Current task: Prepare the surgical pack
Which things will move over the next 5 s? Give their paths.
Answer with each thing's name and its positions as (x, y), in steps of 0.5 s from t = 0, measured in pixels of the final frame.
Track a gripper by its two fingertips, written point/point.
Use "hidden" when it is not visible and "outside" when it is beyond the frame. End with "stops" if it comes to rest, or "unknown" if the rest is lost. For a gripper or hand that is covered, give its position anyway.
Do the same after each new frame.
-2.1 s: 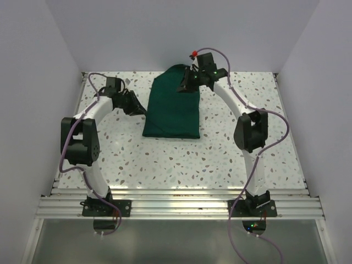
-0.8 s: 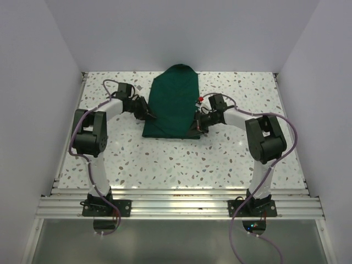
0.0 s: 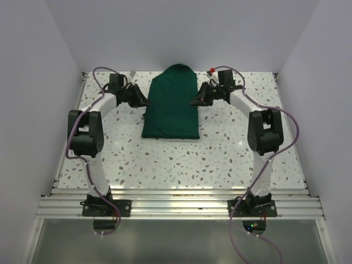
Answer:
dark green surgical drape: (173, 106) (173, 106) (173, 108) (174, 119) stops
robot's left gripper: (149, 104)/(150, 104) (155, 97)/(156, 97) (155, 105)/(155, 105) (153, 120)/(153, 120) (152, 115)/(152, 115) (151, 119)/(151, 119) (153, 108)/(153, 108) (156, 100)/(157, 99) (157, 93)/(158, 91) (150, 89)/(154, 83) (146, 91)/(153, 87)
robot's right gripper: (190, 104)/(191, 104) (188, 104)/(188, 104) (189, 110)/(189, 110) (192, 124)/(192, 124) (193, 118)/(193, 118) (197, 124)/(197, 124) (194, 109)/(194, 109) (190, 100)/(190, 100) (190, 93)/(191, 93) (196, 88)/(199, 91) (195, 87)/(199, 91)

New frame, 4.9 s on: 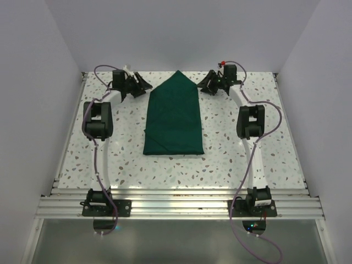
dark green surgical drape: (174, 118) (174, 118) (174, 118) (174, 119) (174, 119) (174, 125) (174, 136) (174, 141) (174, 144) stops
robot's left gripper: (146, 92)/(152, 87) (152, 91)/(157, 88) (152, 92)/(155, 90) (156, 92)/(156, 92) (155, 92)/(155, 92) (150, 102)/(150, 102) (148, 119)/(148, 119) (148, 136)/(148, 136) (148, 147)/(148, 147) (143, 149)/(151, 147) (138, 142)/(147, 140)
robot's right gripper: (196, 87)/(200, 91) (190, 88)/(194, 91) (190, 88)/(193, 91) (187, 90)/(188, 90) (188, 89)/(188, 89) (192, 93)/(192, 93) (194, 118)/(194, 119) (197, 133)/(197, 133) (198, 143)/(199, 144) (196, 140)/(203, 143) (177, 121)/(188, 122)

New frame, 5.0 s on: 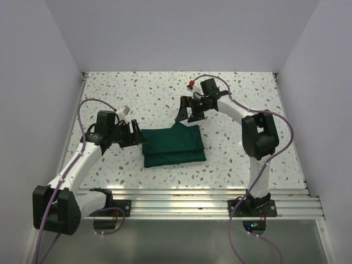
dark green surgical drape: (173, 145) (173, 145) (173, 145) (174, 150) stops
robot's left gripper: (137, 143)/(147, 141) (137, 146)/(147, 145) (138, 147)/(147, 145) (135, 142)/(144, 141) (138, 144)/(143, 143) (139, 141)/(139, 141) (154, 132)/(154, 132) (149, 130)/(149, 130) (146, 129)/(147, 129) (136, 131)/(143, 130) (140, 135)/(149, 136)
robot's right gripper: (176, 121)/(187, 122) (171, 129)/(179, 128) (178, 129)/(178, 129) (186, 180)/(190, 178) (197, 147)/(212, 150) (206, 151)/(208, 152) (182, 125)/(183, 126) (195, 124)/(196, 125) (184, 126)/(185, 127) (208, 154)/(210, 155) (203, 171)/(204, 172)

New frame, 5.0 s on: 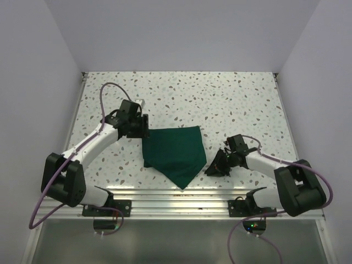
dark green surgical drape: (174, 152) (171, 143) (169, 139) (169, 139) (169, 139) (169, 137) (169, 136) (168, 135) (166, 135) (164, 135) (162, 135)
robot's left gripper: (140, 136)/(149, 136) (138, 132)/(150, 133) (162, 137)/(174, 143) (165, 147)/(175, 154) (168, 150)/(171, 152) (169, 151)/(169, 151) (174, 144)/(174, 144) (174, 142)/(174, 142) (174, 141)/(174, 141) (173, 141)/(173, 141) (163, 125)/(176, 131)
robot's right gripper: (205, 173)/(207, 174) (194, 150)/(195, 151) (206, 122)/(216, 132) (212, 143)/(225, 152) (210, 145)/(223, 154) (197, 143)/(208, 152) (191, 137)/(198, 144) (183, 139)/(184, 140) (170, 132)/(171, 133) (170, 127)/(172, 130) (185, 131)/(188, 134)

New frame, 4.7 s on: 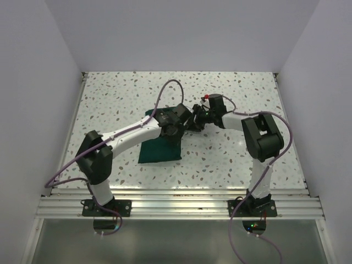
robot's left gripper: (167, 136)/(174, 141) (172, 117)/(186, 122) (171, 122)/(183, 126) (168, 119)/(179, 123) (170, 120)/(180, 123) (174, 120)/(174, 120) (174, 121)/(174, 121) (175, 120)/(175, 120) (175, 120)/(175, 120) (178, 122)/(178, 122) (174, 120)/(181, 123)
robot's right gripper: (180, 125)/(184, 129) (186, 130)/(187, 131) (180, 123)/(180, 124) (182, 123)/(182, 123) (182, 122)/(182, 123) (182, 121)/(182, 122) (175, 118)/(175, 118) (182, 121)/(182, 122) (170, 121)/(170, 121) (170, 122)/(171, 123) (189, 116)/(190, 117)

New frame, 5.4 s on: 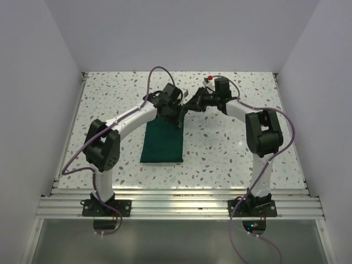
dark green surgical drape: (164, 135) (164, 136) (165, 135) (165, 136) (165, 136) (165, 136) (166, 136) (166, 136) (167, 134) (170, 128) (172, 123)
robot's left gripper: (178, 125)/(181, 126) (175, 137)/(177, 137) (177, 133)/(179, 133) (176, 158)/(176, 158) (171, 159)/(171, 159) (161, 151)/(163, 152) (149, 162)/(149, 162) (148, 171)/(148, 171) (149, 156)/(149, 156) (136, 122)/(139, 121) (124, 140)/(140, 135)
robot's right gripper: (183, 107)/(183, 108) (178, 117)/(178, 118) (179, 105)/(179, 106) (178, 114)/(178, 115) (184, 119)/(184, 120) (177, 117)/(177, 117) (182, 129)/(183, 130) (192, 139)/(193, 139) (188, 162)/(189, 163) (191, 157)/(193, 157) (196, 147)/(213, 148)

